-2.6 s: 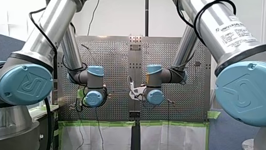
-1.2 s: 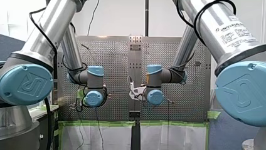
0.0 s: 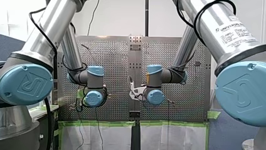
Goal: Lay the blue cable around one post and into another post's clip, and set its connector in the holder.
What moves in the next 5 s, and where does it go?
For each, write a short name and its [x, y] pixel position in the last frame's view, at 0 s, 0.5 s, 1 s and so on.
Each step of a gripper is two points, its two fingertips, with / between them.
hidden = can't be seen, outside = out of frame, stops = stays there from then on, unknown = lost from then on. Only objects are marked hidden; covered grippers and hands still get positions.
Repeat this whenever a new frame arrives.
blue cable: [97, 111] [97, 110] [96, 105] [97, 101] [100, 91] [94, 83] [88, 76] [81, 69] [76, 61] [75, 53] [75, 50]
left gripper: [105, 92]/[105, 94] [105, 91]/[105, 94] [104, 87]/[104, 89] [105, 83]/[105, 86] [107, 73]/[107, 75] [101, 63]/[101, 66] [95, 54]/[95, 56] [88, 45]/[88, 48] [82, 41]/[82, 43] [78, 38]/[78, 41] [77, 40]/[77, 42]
right gripper: [149, 92]/[149, 94] [148, 91]/[148, 93] [147, 86]/[147, 89] [147, 82]/[147, 85] [145, 66]/[145, 69] [142, 61]/[142, 64] [138, 57]/[138, 59] [134, 52]/[134, 54] [131, 49]/[131, 52] [129, 49]/[129, 51] [128, 48]/[128, 51]

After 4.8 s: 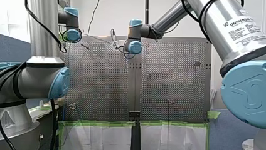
blue cable: [74, 50] [77, 51] [80, 51] [84, 52] [91, 53] [98, 59] [102, 69] [102, 78] [103, 81] stops
left gripper: [78, 36]/[78, 39] [77, 44]/[77, 47] [75, 52]/[75, 54] [75, 56]/[75, 58] [76, 56]/[76, 58] stops
right gripper: [128, 47]/[128, 49] [130, 50]/[130, 53] [132, 54]/[132, 57] [136, 62]/[136, 65] [147, 70]/[147, 73] [160, 83]/[160, 85] [174, 99]/[174, 101] [184, 113]/[184, 115] [187, 113]/[187, 116] [187, 107]/[187, 109] [186, 107]/[186, 110]

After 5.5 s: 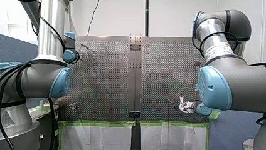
blue cable: [104, 81] [103, 82] [103, 84] [103, 85] [103, 86] [102, 86] [101, 87] [101, 87] [101, 86] [101, 85] [101, 84]
left gripper: [79, 56]/[79, 59] [78, 57]/[77, 59] [76, 57]/[76, 60] [79, 59]/[78, 61] [81, 60]/[81, 62] [88, 61]/[87, 63] [95, 57]/[95, 60] [103, 53]/[102, 56] [111, 59]/[111, 61] [123, 66]/[122, 69] [136, 74]/[136, 77]
right gripper: [186, 108]/[186, 110] [182, 108]/[182, 110] [179, 108]/[179, 111] [180, 108]/[180, 111] [181, 108]/[181, 111] [182, 109]/[182, 111] [183, 109]/[183, 112] stops

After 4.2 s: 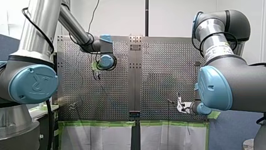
blue cable: [101, 86] [101, 85] [101, 83] stops
left gripper: [115, 62]/[114, 64] [128, 69]/[128, 72] [142, 77]/[141, 80] [152, 89]/[152, 92] [161, 104]/[161, 107] [170, 119]/[170, 122] [169, 119]/[168, 122] [166, 112]/[165, 117] [162, 111]/[162, 117] [163, 113]/[162, 118] [160, 109]/[160, 114]

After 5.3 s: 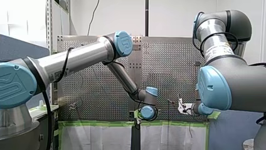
blue cable: [101, 82] [103, 82] [107, 83] [109, 82] [112, 80] [113, 79] [115, 78] [116, 76] stops
left gripper: [156, 108]/[156, 113] [159, 108]/[159, 112] [160, 108]/[160, 111] [160, 108]/[160, 110] [160, 108]/[160, 110] [160, 108]/[160, 110] [159, 108]/[159, 110] [159, 108]/[159, 110] [158, 107]/[158, 109] [158, 105]/[158, 108] [158, 104]/[158, 106]
right gripper: [185, 111]/[185, 113] [187, 110]/[187, 112] [192, 107]/[192, 110] [194, 106]/[194, 109] [195, 105]/[195, 107] [196, 104]/[196, 107] [196, 105]/[196, 107] stops

